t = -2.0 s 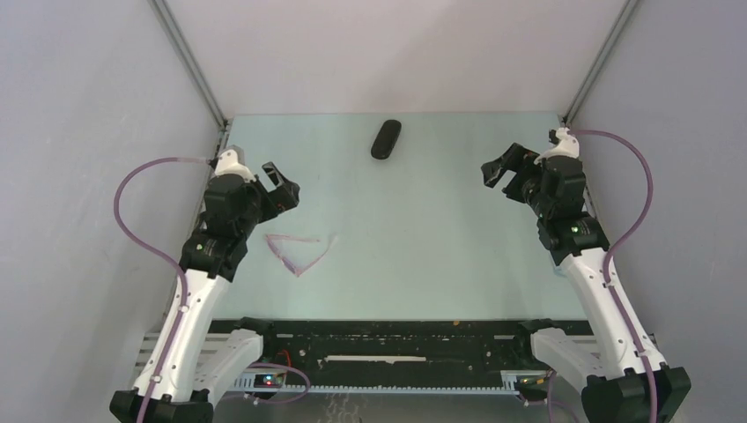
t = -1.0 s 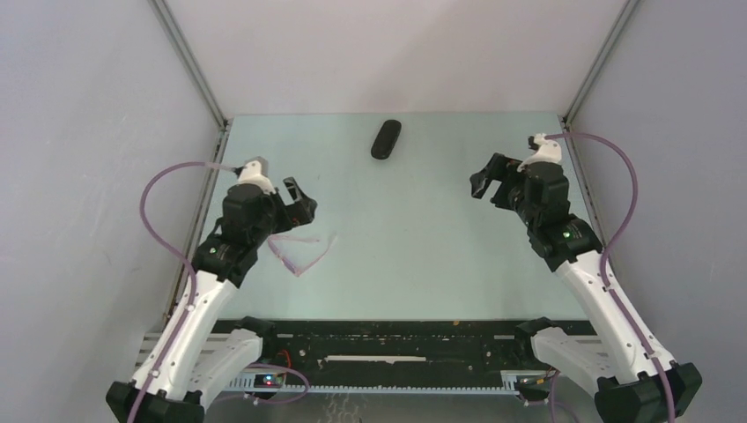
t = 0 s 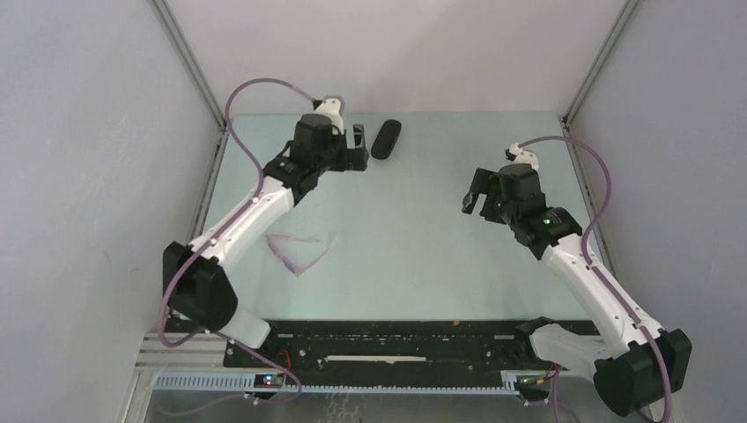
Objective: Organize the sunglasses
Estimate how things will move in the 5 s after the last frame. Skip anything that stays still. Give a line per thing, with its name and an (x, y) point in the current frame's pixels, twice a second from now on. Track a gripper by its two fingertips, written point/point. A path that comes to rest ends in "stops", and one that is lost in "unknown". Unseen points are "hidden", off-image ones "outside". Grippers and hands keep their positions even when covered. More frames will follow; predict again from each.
robot's left gripper: (335, 152)/(367, 154) (361, 128)/(391, 127) (366, 140)/(394, 138) (370, 152)/(396, 145) (372, 154)/(396, 144) (374, 152)/(393, 141) (375, 154)/(393, 143) (379, 153)/(393, 145) (382, 165)/(394, 160) (384, 195)/(400, 190) (345, 182)/(366, 176)
robot's right gripper: (466, 201)/(498, 208) (471, 200)/(503, 207) (468, 201)/(500, 208) (460, 203)/(491, 210) (459, 204)/(489, 211) (457, 202)/(487, 209) (456, 202)/(487, 209) (456, 202)/(487, 209) (457, 201)/(488, 208) (454, 203)/(484, 209) (425, 197)/(454, 198)

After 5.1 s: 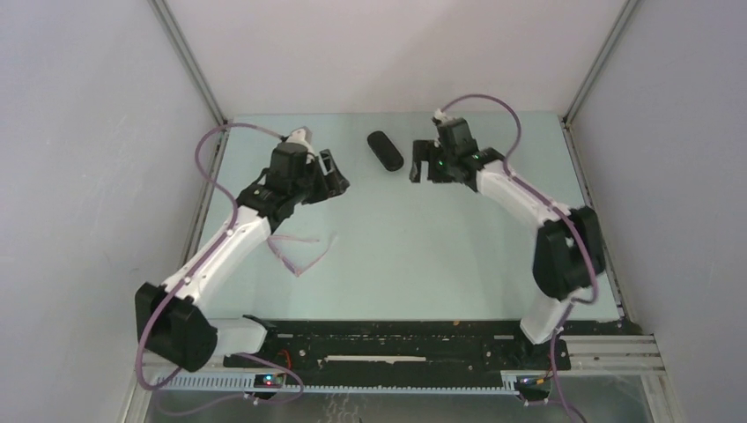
black glasses case with tan lining: (385, 151) (385, 151) (385, 151) (387, 154) (399, 179) (422, 244) (422, 258) (416, 258) (407, 257) (398, 256) (396, 248)
robot's left gripper: (326, 189)/(348, 183) (295, 199)/(322, 190) (288, 197)/(317, 189) (282, 200)/(313, 193) (280, 201)/(310, 194) (283, 219)/(312, 211) (282, 221)/(313, 211) (281, 223)/(311, 210) (288, 232)/(318, 221) stops
robot's right gripper: (412, 177)/(440, 176) (383, 157)/(408, 153) (379, 161)/(404, 158) (382, 164)/(401, 161) (397, 189)/(414, 187) (420, 264)/(438, 262) (420, 268)/(448, 266) (417, 275)/(443, 273) (407, 269)/(424, 267) (390, 270)/(417, 265) (387, 273)/(410, 261)

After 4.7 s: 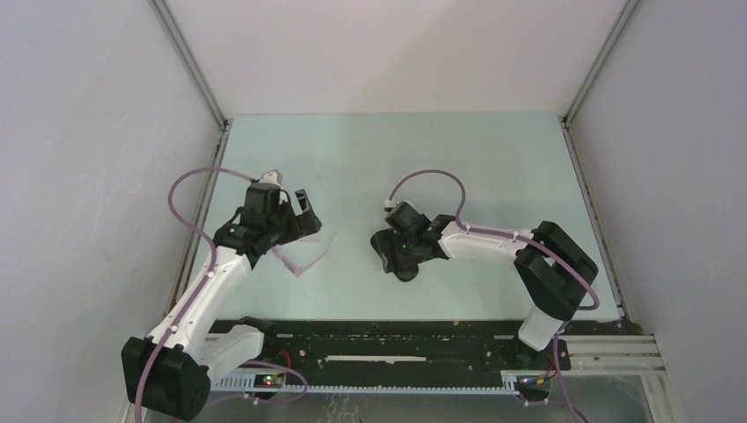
black glasses case with tan lining: (394, 256) (398, 240) (401, 224) (405, 208) (403, 205) (401, 204) (398, 207) (397, 207) (397, 202) (401, 197) (405, 197)
robot's left gripper: (288, 233)/(318, 223) (288, 233)/(318, 222) (305, 215)/(329, 204) (345, 197)/(359, 187) (379, 200)/(387, 189) (388, 199)/(392, 186) (392, 199)/(396, 187) (393, 198)/(396, 188) (395, 193)/(395, 183) (388, 191)/(388, 181) (387, 194)/(386, 188)
robot's right gripper: (387, 269)/(412, 260) (391, 269)/(407, 258) (395, 242)/(410, 240) (401, 214)/(405, 221) (401, 208)/(399, 218) (398, 210)/(395, 220) (396, 211)/(394, 220) (396, 211)/(393, 220) (399, 204)/(394, 216) (406, 193)/(400, 209) (410, 187)/(402, 204)

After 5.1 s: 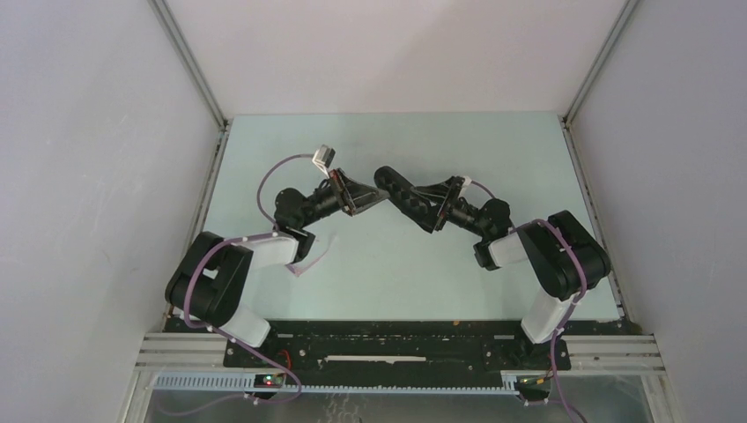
black glasses case with tan lining: (405, 199) (405, 203) (405, 200) (395, 206) (392, 204) (391, 198) (391, 193) (390, 190) (390, 191) (396, 198) (399, 200)
robot's right gripper: (410, 189)/(402, 207) (407, 198)/(403, 212) (409, 205)/(412, 209) (397, 211)/(401, 215) (394, 208)/(397, 213) (398, 197)/(397, 208) (400, 188)/(392, 203) (403, 181)/(393, 198) stops

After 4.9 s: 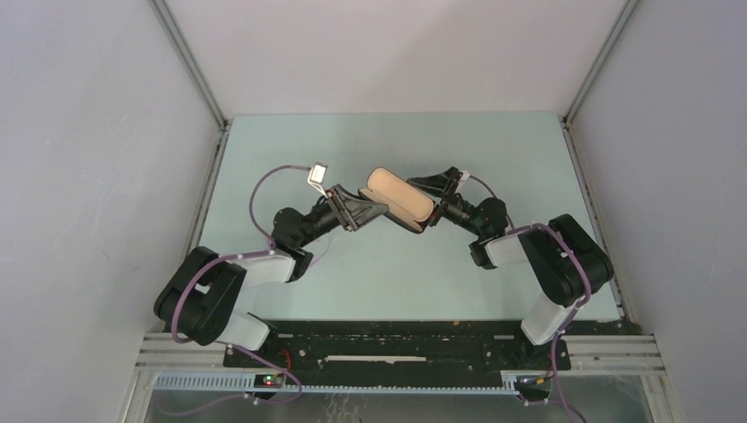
black glasses case with tan lining: (397, 200) (406, 200) (406, 201) (409, 199) (420, 201) (417, 225) (431, 205) (441, 195) stops
robot's left gripper: (387, 203)/(388, 205) (396, 206)/(396, 206) (396, 207)/(396, 207) (398, 205)/(397, 203) (382, 198)/(382, 195) (350, 201)/(365, 203) (327, 212)/(348, 209) (320, 211)/(343, 207) (321, 212)/(344, 209) (323, 214)/(346, 211) (327, 215)/(349, 212)
robot's right gripper: (408, 180)/(396, 204) (410, 189)/(416, 200) (419, 202)/(423, 206) (424, 208)/(424, 208) (440, 208)/(440, 208) (440, 221)/(440, 221) (444, 206)/(445, 206) (461, 188)/(461, 188) (452, 191)/(459, 188) (472, 181)/(504, 182) (543, 243)/(561, 267)

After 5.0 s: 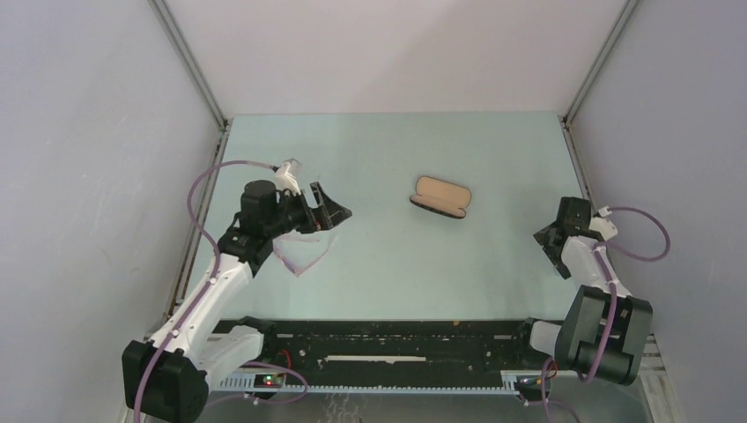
light blue cleaning cloth: (573, 271) hidden hidden hidden (377, 270) (381, 268) (388, 264) stops
robot's left gripper: (327, 215)/(349, 212) (330, 211)/(352, 207) (330, 211)/(352, 207) (320, 206)/(343, 197) (305, 210)/(329, 198) (320, 238)/(346, 230) (329, 247)/(356, 243) (332, 249)/(357, 246) (337, 250)/(360, 246) (334, 246)/(359, 241) (330, 237)/(355, 231)
robot's right gripper: (545, 246)/(562, 269) (561, 258)/(571, 277) (564, 255)/(564, 255) (446, 226)/(446, 226) (368, 268)/(385, 259) (389, 243)/(409, 238) (390, 244)/(409, 243) (398, 254)/(418, 251) (393, 271)/(406, 269) (402, 267)/(402, 267) (384, 272)/(396, 268)

